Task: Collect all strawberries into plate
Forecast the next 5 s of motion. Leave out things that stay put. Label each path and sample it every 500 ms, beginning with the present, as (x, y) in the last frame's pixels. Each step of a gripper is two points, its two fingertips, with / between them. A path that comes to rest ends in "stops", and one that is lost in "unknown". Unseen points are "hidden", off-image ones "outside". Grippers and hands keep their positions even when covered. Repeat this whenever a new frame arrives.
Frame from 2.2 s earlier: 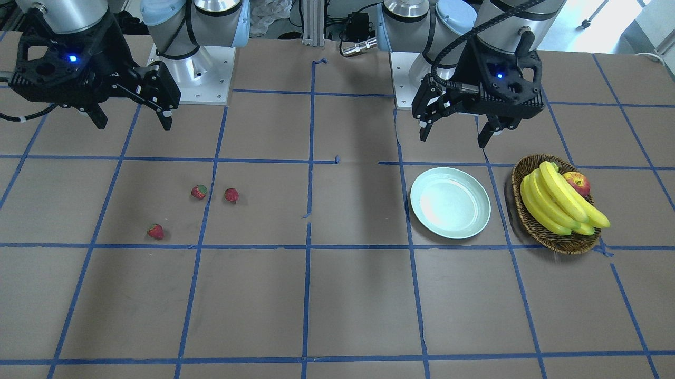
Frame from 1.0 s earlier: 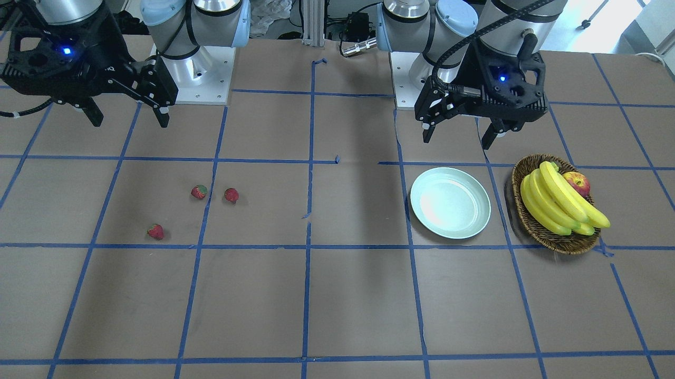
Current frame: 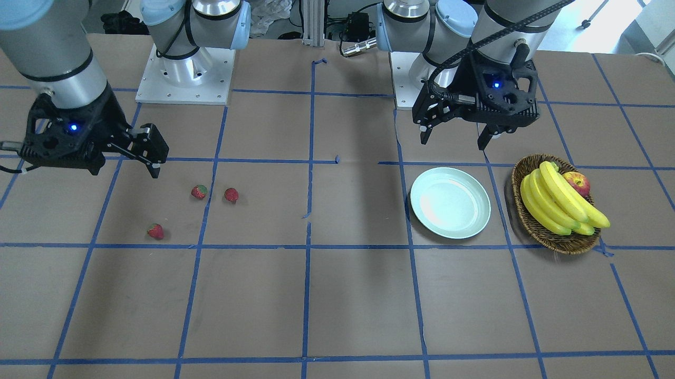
red strawberry: (156, 232) (156, 232) (156, 232) (156, 232) (160, 235) (165, 239) (199, 235) (260, 224) (321, 213) (336, 211) (339, 213)
robot's right gripper: (154, 172)/(98, 170) (158, 213)/(113, 216) (171, 224)/(130, 228) (171, 228)/(138, 231) (171, 230)/(141, 233) (162, 235)/(147, 236) (228, 238)/(214, 237) (319, 215)/(306, 213) (344, 210)/(320, 207) (300, 222)/(264, 214) (222, 211)/(184, 208)

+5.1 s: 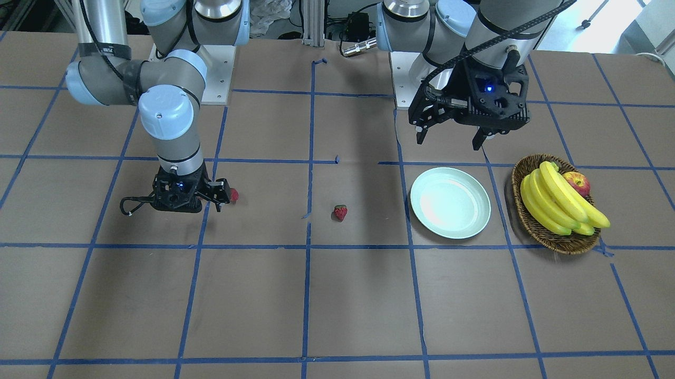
red strawberry: hidden hidden (197, 192) hidden hidden hidden hidden (365, 207) stops
robot's right gripper: (218, 208)/(179, 206) (209, 195)/(173, 194) (201, 192)/(186, 192) (210, 206)/(196, 205) (303, 207)/(289, 205) (368, 200)/(355, 199) (379, 199)/(352, 196) (347, 194)/(311, 189) (266, 192)/(230, 190) (246, 193)/(211, 193) (239, 197)/(226, 197)

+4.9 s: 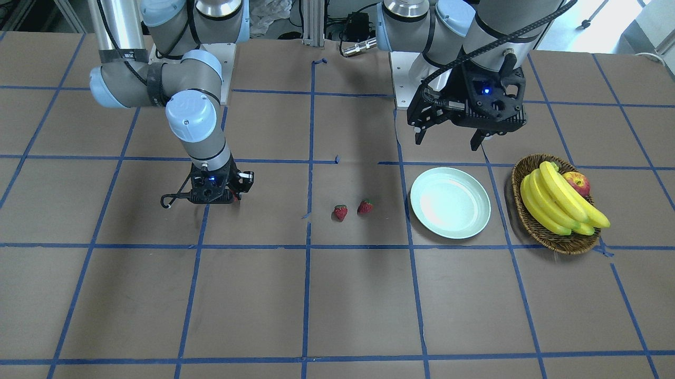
red strawberry: hidden (272, 195) (303, 190) (337, 186) (348, 188) (349, 192) stops
robot's right gripper: (240, 196)/(224, 196) (272, 197)/(259, 197) (334, 180)/(322, 179) (352, 182)/(340, 181) (327, 198)/(291, 193) (246, 209)/(207, 204) (189, 202)/(145, 201) (151, 177)/(100, 178) (163, 148)/(111, 150) (172, 139)/(121, 140) (159, 136)/(102, 135)

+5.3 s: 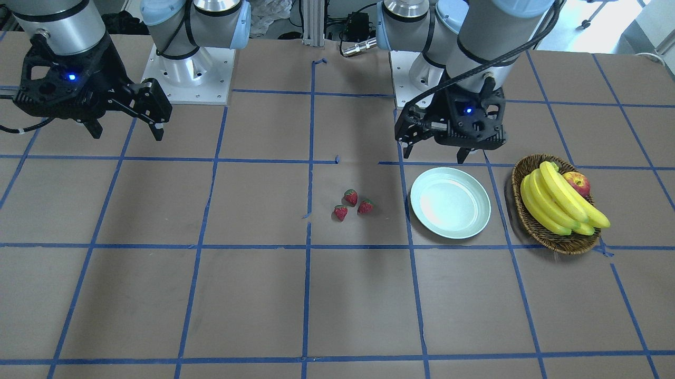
red strawberry: (365, 207) hidden hidden hidden hidden hidden hidden hidden (452, 181) stops
robot's left gripper: (455, 160)/(407, 156) (413, 196)/(372, 195) (393, 206)/(358, 205) (385, 208)/(356, 207) (375, 208)/(364, 208) (404, 204)/(392, 203) (438, 197)/(424, 196) (435, 195)/(399, 191) (381, 198)/(346, 194) (363, 199)/(332, 196) (357, 200)/(345, 198)

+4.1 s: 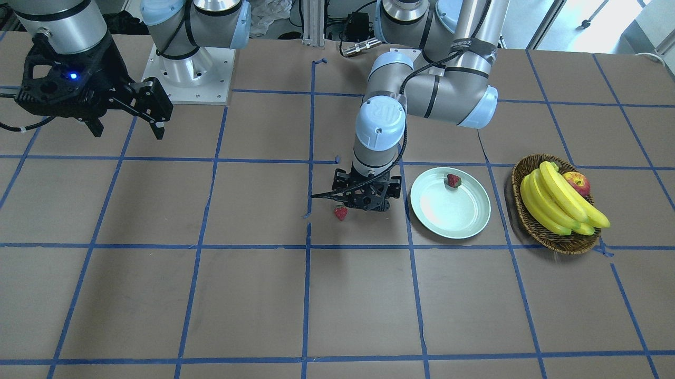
robot's left gripper: (373, 198)/(339, 195) (362, 200)/(333, 197) (359, 198)/(347, 197) (391, 191)/(378, 190) (435, 189)/(422, 186) (439, 192)/(405, 187) (383, 203)/(347, 202) (359, 211)/(333, 211) (355, 214)/(342, 214) (408, 212)/(395, 211) (452, 201)/(439, 199)

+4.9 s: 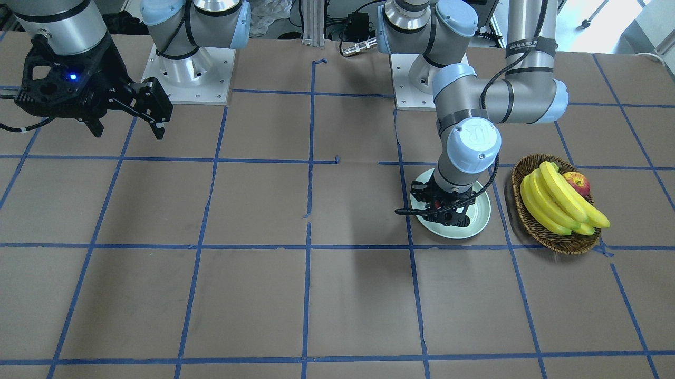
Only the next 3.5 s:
robot's left gripper: (449, 202)/(436, 200) (472, 198)/(434, 191) (490, 194)/(442, 187) (489, 170)/(437, 162) (492, 156)/(438, 150) (489, 150)/(437, 147) (484, 151)/(434, 148) (481, 151)/(432, 148)
robot's right gripper: (159, 135)/(103, 133) (159, 135)/(102, 133) (159, 135)/(103, 133) (162, 135)/(107, 134) (171, 133)/(116, 134) (149, 136)/(91, 132) (148, 135)/(89, 131) (161, 135)/(105, 131)

